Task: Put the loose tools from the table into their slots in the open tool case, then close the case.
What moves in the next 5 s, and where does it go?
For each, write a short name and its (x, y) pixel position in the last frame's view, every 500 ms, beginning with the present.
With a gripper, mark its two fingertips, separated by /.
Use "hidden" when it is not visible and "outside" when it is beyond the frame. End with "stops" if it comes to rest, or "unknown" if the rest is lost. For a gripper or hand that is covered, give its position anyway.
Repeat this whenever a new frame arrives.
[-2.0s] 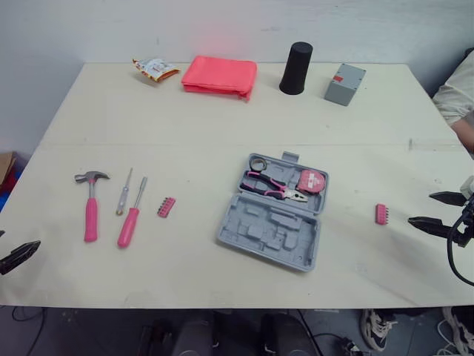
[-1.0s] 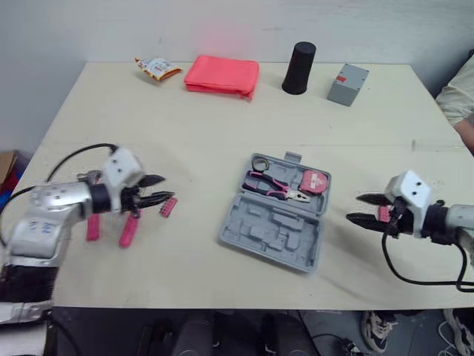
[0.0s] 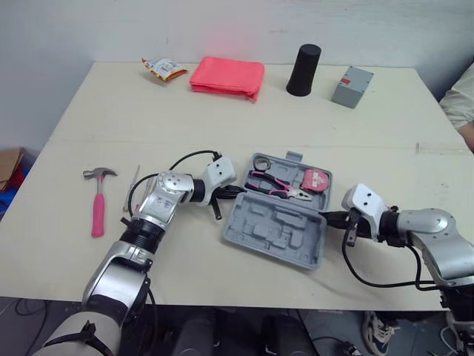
grey tool case: (279, 211) (276, 223) (275, 228) stops
left gripper: (245, 190)/(245, 193) (237, 210)/(237, 213) (192, 223)/(198, 226) (124, 232)/(140, 235) (55, 241)/(81, 244) (15, 239)/(50, 242) (85, 200)/(120, 202) (116, 196)/(145, 199) (121, 196)/(140, 199) (127, 196)/(135, 199) (121, 196)/(124, 198)
right gripper: (319, 213)/(319, 216) (313, 217)/(314, 220) (337, 217)/(333, 224) (379, 215)/(369, 227) (421, 213)/(405, 231) (426, 200)/(407, 227) (300, 159)/(296, 201) (270, 159)/(269, 205) (274, 159)/(272, 204) (279, 159)/(275, 204) (293, 153)/(287, 195)

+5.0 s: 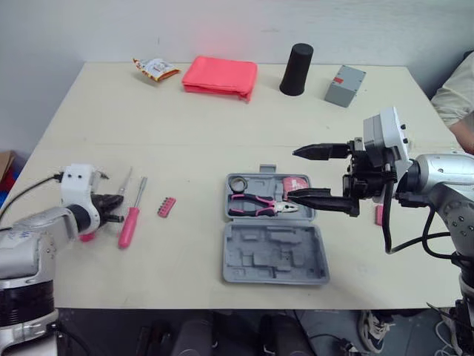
clear tester screwdriver: (122, 190) (243, 198) (271, 227) (270, 228) (273, 228) (273, 225) (273, 220) (273, 220) (273, 221) (273, 221) (269, 222)
left gripper: (121, 196)/(124, 198) (233, 198)/(233, 203) (261, 224)/(261, 229) (258, 226)/(258, 231) (260, 225)/(261, 230) (262, 219)/(264, 234) (265, 212)/(268, 236) (269, 215)/(270, 226) (273, 217)/(273, 221) (267, 211)/(267, 216) (250, 192)/(250, 204)
right gripper: (293, 153)/(287, 195) (321, 203)/(321, 242) (328, 216)/(324, 252) (330, 217)/(325, 252) (329, 218)/(324, 253) (327, 218)/(322, 254) (326, 212)/(319, 248) (323, 205)/(314, 239) (319, 201)/(310, 234) (324, 203)/(314, 235) (343, 206)/(330, 237)

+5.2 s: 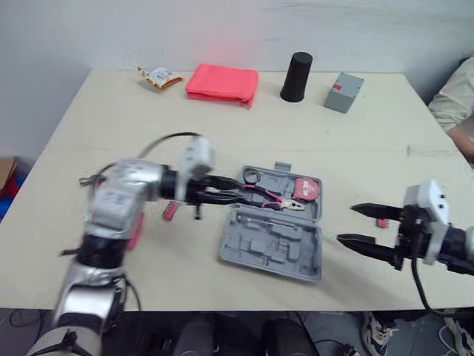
pink-handled hammer: (97, 207) (97, 207) (92, 211) (90, 211) (101, 192) (114, 168) (258, 220) (268, 228) (279, 236) stops
left gripper: (244, 185)/(244, 199) (26, 226)/(61, 231) (18, 238)/(56, 240) (61, 221)/(95, 218) (88, 199)/(110, 198) (108, 176)/(117, 181) (238, 213)/(241, 227) (250, 221)/(252, 233) (263, 230)/(264, 239) (270, 232)/(271, 239) (275, 232)/(276, 238)
right gripper: (350, 208)/(336, 237) (456, 222)/(433, 241) (446, 210)/(424, 230) (324, 181)/(320, 221) (288, 174)/(289, 219) (278, 173)/(281, 218) (310, 230)/(313, 276) (316, 234)/(316, 279) (322, 239)/(319, 281) stops

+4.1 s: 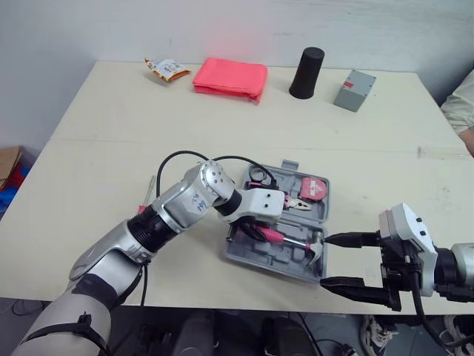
left gripper: (265, 231)/(267, 240) (271, 232)/(272, 239) (276, 232)/(277, 237) (281, 232)/(282, 236) (241, 213)/(248, 222) (201, 194)/(213, 209) (162, 182)/(181, 200) (134, 196)/(159, 213) (114, 209)/(145, 222) (131, 214)/(161, 222) (147, 219)/(178, 221)
right gripper: (324, 240)/(319, 282) (323, 239)/(318, 280) (322, 238)/(317, 278) (321, 237)/(315, 277) (354, 233)/(342, 267) (387, 229)/(369, 258) (411, 222)/(389, 247) (402, 207)/(381, 233) (386, 194)/(367, 221) (347, 189)/(332, 221) (308, 184)/(298, 222)

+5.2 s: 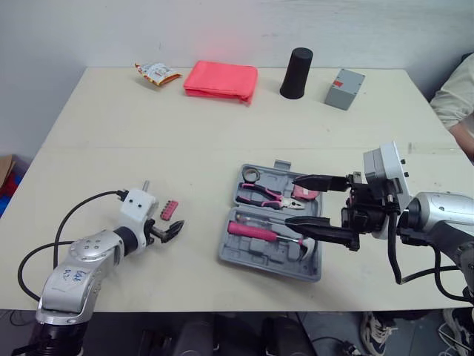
pink bit holder: (169, 211) (170, 210) (172, 209) (185, 216) (220, 232) (237, 238) (240, 237) stops
left gripper: (154, 221)/(184, 221) (160, 215)/(181, 218) (166, 209)/(178, 214) (180, 213)/(187, 221) (215, 228)/(217, 236) (233, 231)/(231, 241) (239, 227)/(235, 239) (245, 223)/(238, 237) (245, 231)/(242, 237) (162, 229)/(176, 234) (59, 224)/(93, 229)
right gripper: (292, 182)/(284, 222) (291, 181)/(282, 221) (289, 181)/(281, 221) (289, 188)/(282, 228) (289, 205)/(285, 247) (291, 211)/(287, 254) (293, 210)/(289, 252) (296, 210)/(290, 251) (297, 209)/(290, 248) (355, 212)/(337, 241) (427, 217)/(397, 232)

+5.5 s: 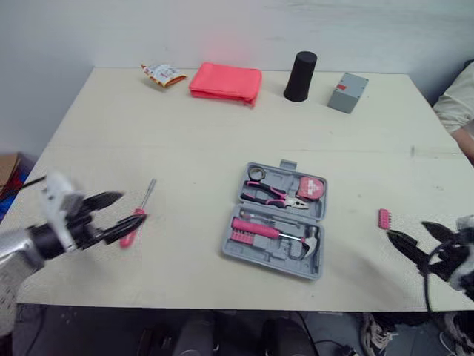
pink bit holder: (385, 219) (378, 214) (377, 213) (377, 213) (336, 213) (285, 231) (274, 244) stops
left gripper: (124, 194)/(147, 215) (270, 171)/(270, 223) (278, 174)/(275, 227) (286, 177)/(281, 231) (264, 195)/(258, 244) (238, 213)/(232, 257) (233, 217)/(227, 260) (237, 217)/(231, 261) (241, 217)/(235, 261) (244, 217)/(239, 260) (222, 204)/(229, 242)
right gripper: (421, 222)/(387, 232) (393, 233)/(363, 221) (389, 225)/(367, 219) (385, 218)/(372, 217) (342, 212)/(336, 219) (290, 225)/(288, 237) (279, 237)/(276, 250) (280, 237)/(277, 251) (275, 235)/(273, 250) (273, 245)/(272, 248) (292, 227)/(289, 237)

